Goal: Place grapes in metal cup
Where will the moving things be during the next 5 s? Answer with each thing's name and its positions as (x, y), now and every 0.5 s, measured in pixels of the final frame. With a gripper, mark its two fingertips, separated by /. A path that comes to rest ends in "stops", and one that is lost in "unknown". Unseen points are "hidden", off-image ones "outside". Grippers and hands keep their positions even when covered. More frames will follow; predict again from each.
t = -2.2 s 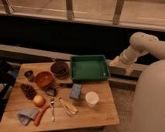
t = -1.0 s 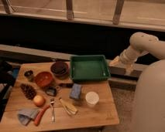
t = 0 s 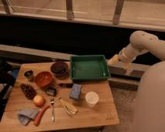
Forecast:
robot's right gripper: (110, 63)/(125, 67) (95, 59)/(109, 61) (85, 59)/(99, 59) (82, 61)/(96, 61) (64, 64)/(78, 61) (46, 65)/(59, 60) (43, 65)/(56, 60) (36, 68)/(49, 61) (24, 71)/(37, 62) (25, 76)/(39, 67) (26, 77)/(40, 68)

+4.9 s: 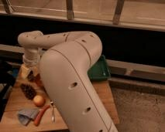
robot's right gripper: (26, 77)/(40, 68) (20, 79)/(34, 70) (11, 84)/(25, 73) (12, 85)/(26, 74) (14, 85)/(26, 77) (12, 86)/(24, 77) (11, 90)/(23, 81) (17, 92)/(30, 83) (23, 91)/(35, 83) (24, 92)/(36, 85) (24, 92)/(32, 87)

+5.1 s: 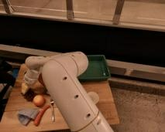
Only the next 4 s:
bunch of dark grapes: (28, 94) (27, 95) (26, 95) (26, 86) (26, 75) (26, 65) (26, 68) (26, 70) (26, 72)
robot's right gripper: (25, 92)/(31, 88) (27, 89)/(28, 89) (26, 87)/(27, 86) (28, 79)/(28, 79) (31, 66)/(32, 65) (28, 57)/(29, 57) (26, 62)/(27, 61) (22, 66)/(29, 62) (21, 69)/(32, 62)

